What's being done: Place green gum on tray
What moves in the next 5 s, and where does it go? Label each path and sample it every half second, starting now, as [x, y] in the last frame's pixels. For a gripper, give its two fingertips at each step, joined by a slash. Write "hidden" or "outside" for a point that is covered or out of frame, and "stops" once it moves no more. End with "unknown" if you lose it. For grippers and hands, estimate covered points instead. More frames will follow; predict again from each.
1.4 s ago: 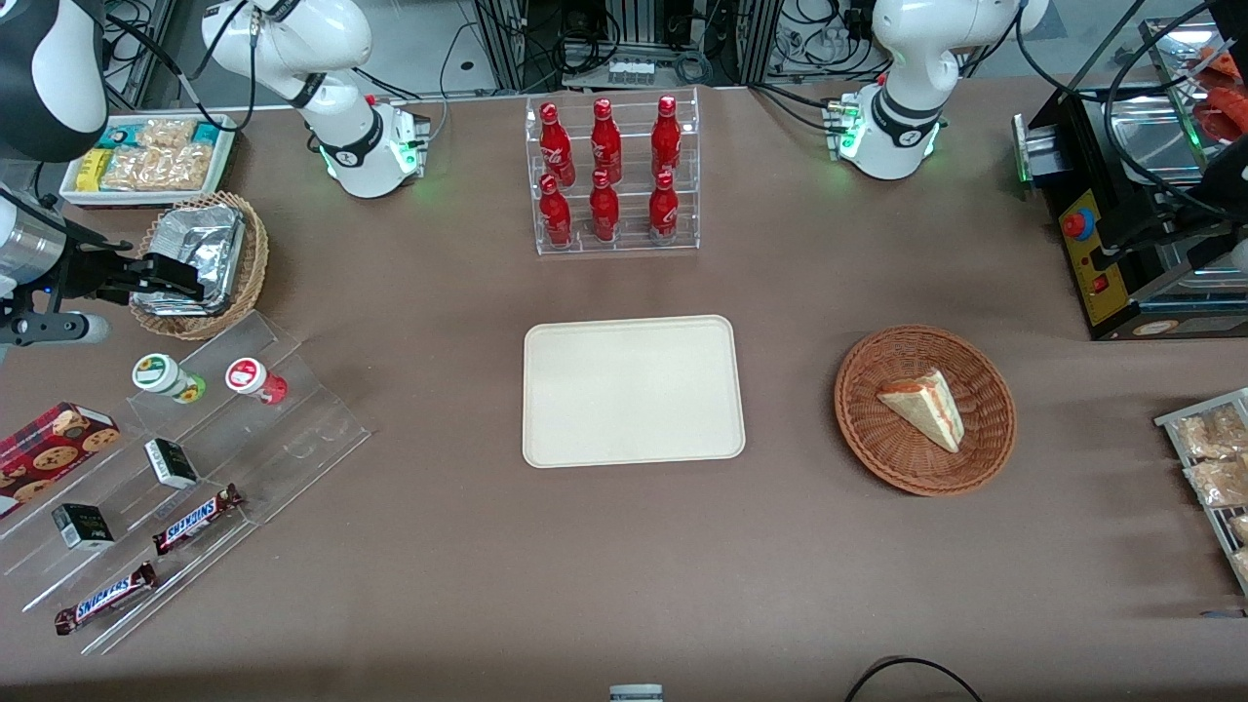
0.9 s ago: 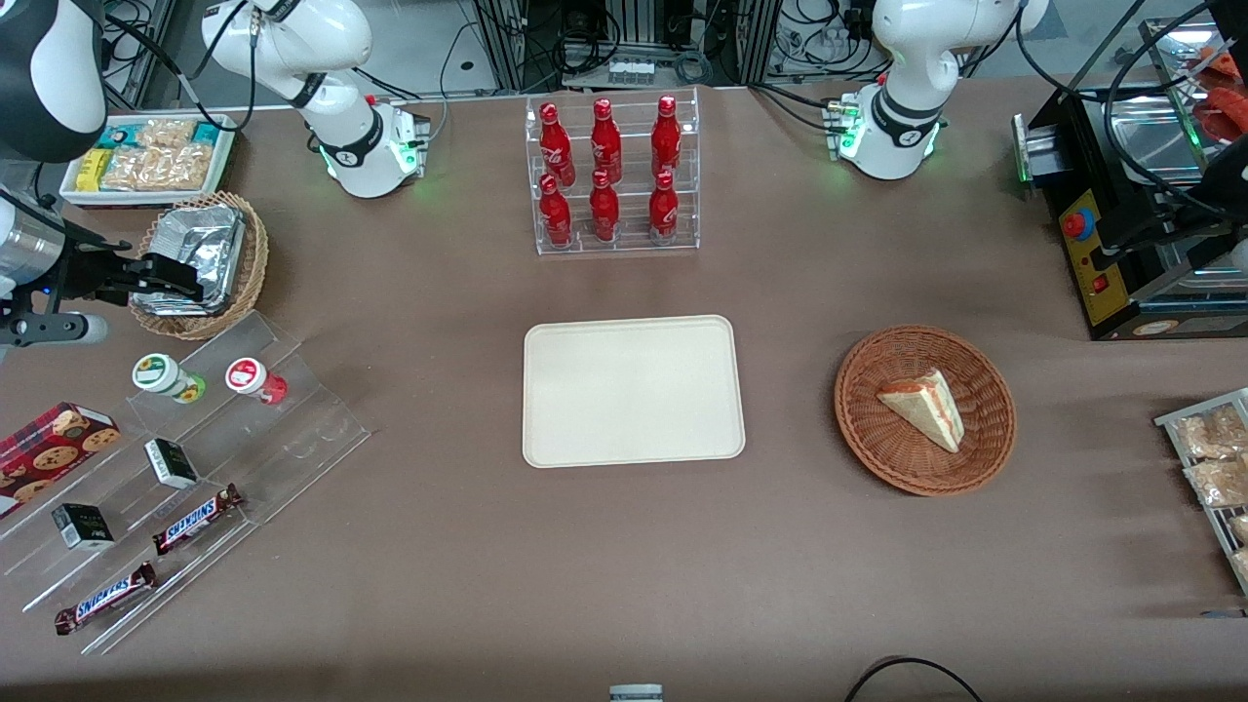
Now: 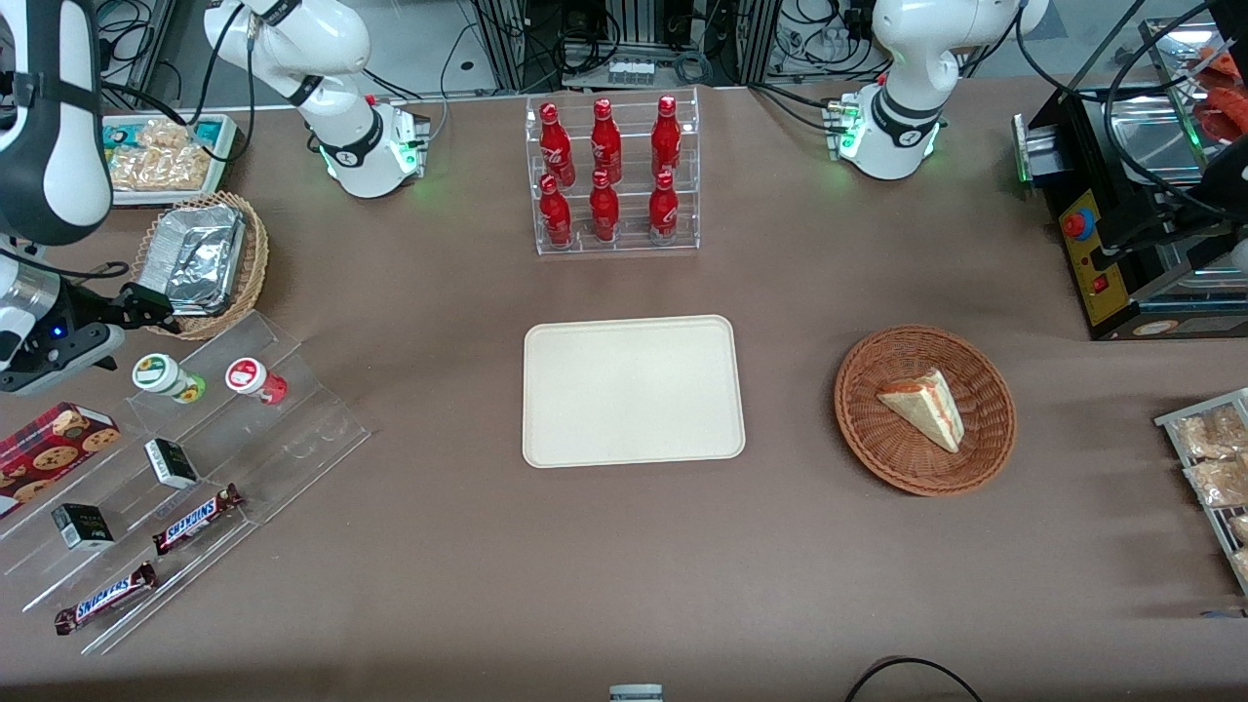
green gum bottle with white lid: [168, 378] [168, 378] [168, 378] [169, 378] [195, 378] [243, 377] [366, 376] hidden hidden hidden hidden
gripper: [117, 364]/[175, 331] [119, 386]/[174, 348] [124, 392]/[176, 355] [146, 388]/[178, 365] [143, 388]/[175, 364] [213, 384]/[245, 361] [348, 373]/[381, 355] [466, 382]/[500, 371] [552, 380]/[585, 375] [598, 374]/[629, 371] [609, 372]/[641, 369]

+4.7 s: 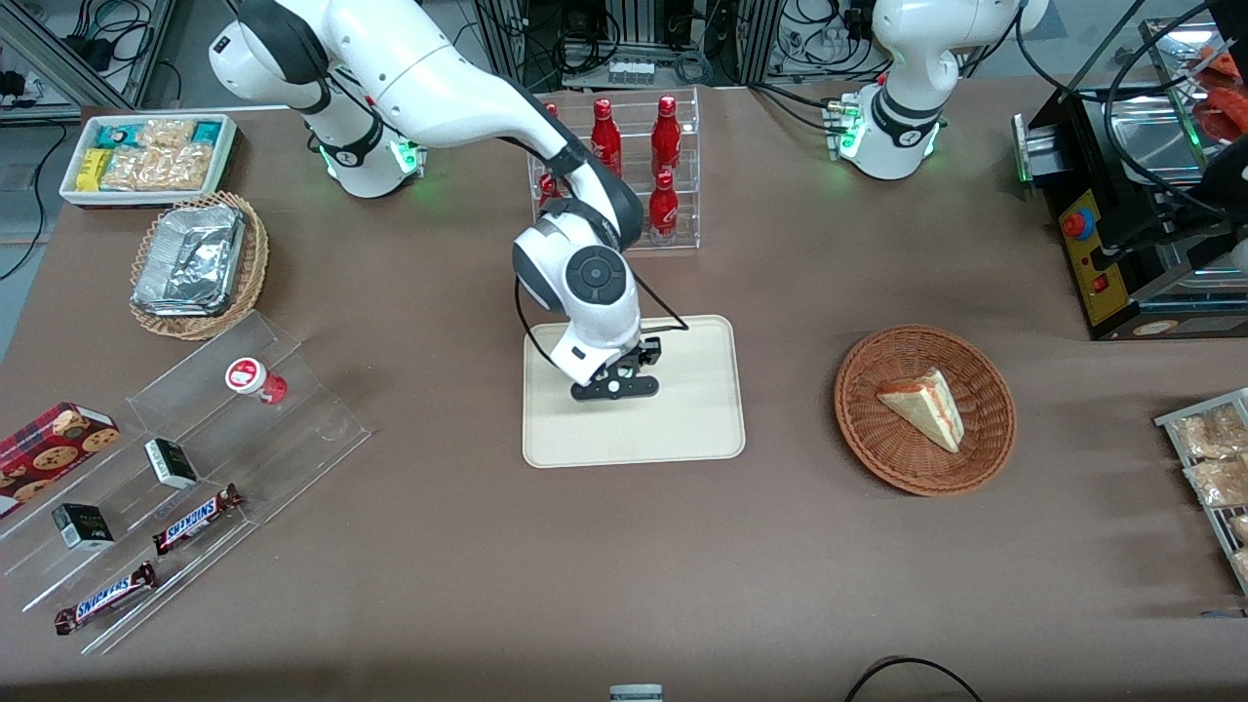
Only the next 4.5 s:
gripper: [605, 371]/[637, 368] [610, 372]/[641, 369] [607, 371]/[658, 365] [604, 376]/[654, 369] [601, 375]/[652, 368] [575, 350]/[630, 343] [537, 340]/[595, 331] [440, 374]/[502, 366] [309, 385]/[372, 381] [228, 371]/[288, 370]

